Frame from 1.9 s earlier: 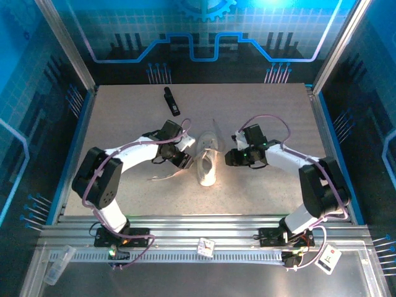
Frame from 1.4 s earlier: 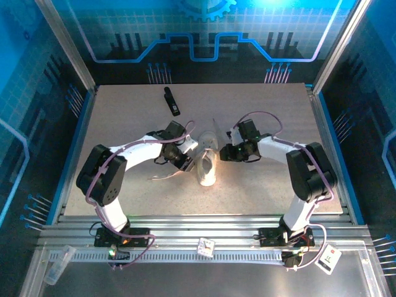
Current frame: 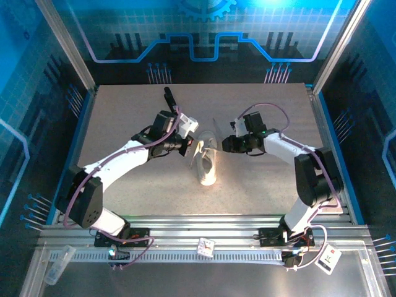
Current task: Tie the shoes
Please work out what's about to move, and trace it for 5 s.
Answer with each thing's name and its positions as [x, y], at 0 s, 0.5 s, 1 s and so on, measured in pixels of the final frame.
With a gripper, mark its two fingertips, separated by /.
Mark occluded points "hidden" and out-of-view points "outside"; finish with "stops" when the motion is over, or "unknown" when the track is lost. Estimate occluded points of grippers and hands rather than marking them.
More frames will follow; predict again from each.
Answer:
white shoelace: [207, 146] [208, 143] [209, 143] [209, 143] [209, 143] [208, 143] [203, 145] [204, 145] [203, 146] [202, 147] [198, 147]
robot's left gripper: [198, 144]/[198, 144] [205, 138]/[205, 138] [205, 138]/[205, 138] [204, 136]/[204, 136] [203, 135]/[203, 135] [201, 141]/[201, 141] [198, 145]/[198, 145] [200, 135]/[200, 135] [200, 136]/[200, 136] [200, 136]/[200, 136] [176, 130]/[184, 135]
robot's right gripper: [223, 148]/[227, 148] [226, 145]/[232, 146] [222, 147]/[229, 148] [222, 138]/[230, 138] [226, 142]/[228, 142] [218, 123]/[218, 123] [194, 136]/[201, 134] [210, 141]/[216, 136] [200, 146]/[205, 140] [197, 141]/[198, 141] [200, 141]/[200, 141]

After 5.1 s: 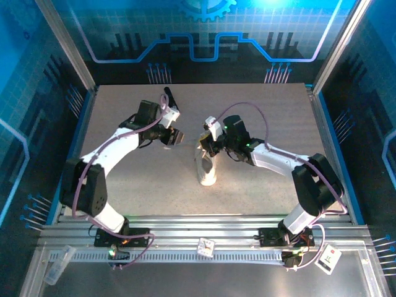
white shoelace: [197, 147] [197, 147] [198, 147] [200, 148] [207, 153] [212, 157] [212, 158] [211, 158] [211, 156] stops
robot's left gripper: [172, 131]/[181, 136] [164, 143]/[172, 149] [162, 146]/[166, 149] [165, 143]/[165, 143] [212, 164]/[212, 164] [223, 159]/[230, 169] [181, 136]/[192, 140] [192, 137]/[201, 137] [200, 139]/[201, 139] [199, 135]/[199, 135] [199, 136]/[199, 136]
robot's right gripper: [200, 141]/[200, 141] [200, 142]/[201, 142] [201, 143]/[201, 143] [200, 137]/[201, 137] [205, 137]/[205, 137] [204, 141]/[204, 140] [203, 143]/[203, 143] [199, 145]/[200, 145] [198, 147]/[199, 145] [208, 155]/[212, 148] [210, 161]/[213, 157]

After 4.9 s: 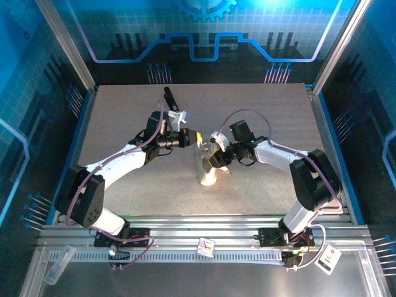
white sneaker: [207, 158] [208, 160] [207, 163] [199, 166] stops
white shoelace: [209, 154] [208, 154] [207, 155] [202, 158] stops
robot's left gripper: [199, 136]/[199, 136] [197, 135]/[197, 135] [196, 135]/[196, 135] [197, 137]/[197, 137] [194, 136]/[194, 136] [193, 136]/[193, 136] [193, 137]/[193, 137] [190, 139]/[190, 139] [184, 148]/[184, 148] [177, 145]/[178, 145] [174, 143]/[179, 145]
robot's right gripper: [209, 161]/[213, 157] [214, 160]/[214, 159] [215, 161]/[216, 161] [201, 168]/[202, 168] [203, 169]/[206, 166] [203, 170]/[206, 167] [205, 169]/[206, 169] [207, 163]/[207, 163] [213, 163]/[213, 163] stops

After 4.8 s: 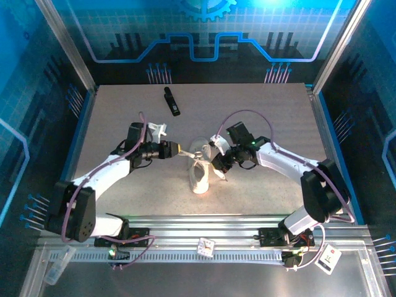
robot's left gripper: [174, 147]/[179, 148] [183, 142]/[188, 148] [194, 153]/[196, 158] [196, 157]/[197, 162] [197, 161]/[197, 161] [197, 161]/[197, 161] [197, 161]/[197, 161] [195, 157]/[196, 162] [192, 152]/[196, 162] [193, 149]/[197, 161] [195, 149]/[199, 160]
robot's right gripper: [213, 165]/[213, 164] [211, 163]/[211, 163] [210, 163]/[210, 163] [209, 162]/[209, 162] [208, 161]/[210, 159] [203, 151]/[207, 149] [199, 155]/[203, 153] stops

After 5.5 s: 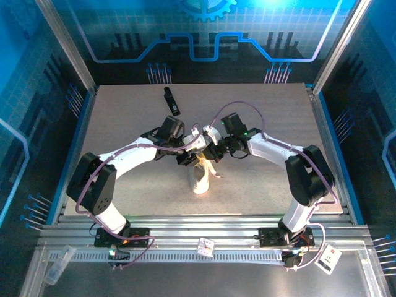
robot's right gripper: [202, 155]/[202, 155] [203, 155]/[203, 155] [203, 155]/[203, 155] [201, 158]/[203, 155] [208, 147]/[210, 145] [201, 152]/[203, 152] [200, 155]/[202, 154] [202, 154]/[202, 154] [204, 152]/[204, 152] [203, 153]/[203, 153] [201, 154]/[201, 153]

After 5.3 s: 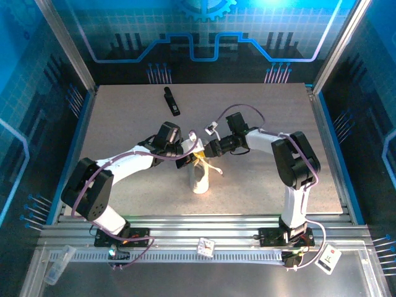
robot's left gripper: [198, 156]/[198, 156] [197, 155]/[198, 157] [196, 151]/[198, 158] [181, 146]/[186, 156] [181, 149]/[185, 159] [187, 155]/[188, 158] [186, 157]/[186, 157] [199, 172]/[199, 172] [196, 153]/[206, 173] [171, 136]/[191, 148] [178, 144]/[190, 142]
robot's right gripper: [199, 155]/[200, 155] [200, 155]/[200, 155] [204, 150]/[204, 150] [205, 148]/[205, 148] [205, 150]/[205, 150] [205, 151]/[205, 151] [204, 148]/[204, 148] [194, 143]/[194, 143] [192, 147]/[196, 144] [206, 140]/[213, 137] [203, 169]/[211, 165]

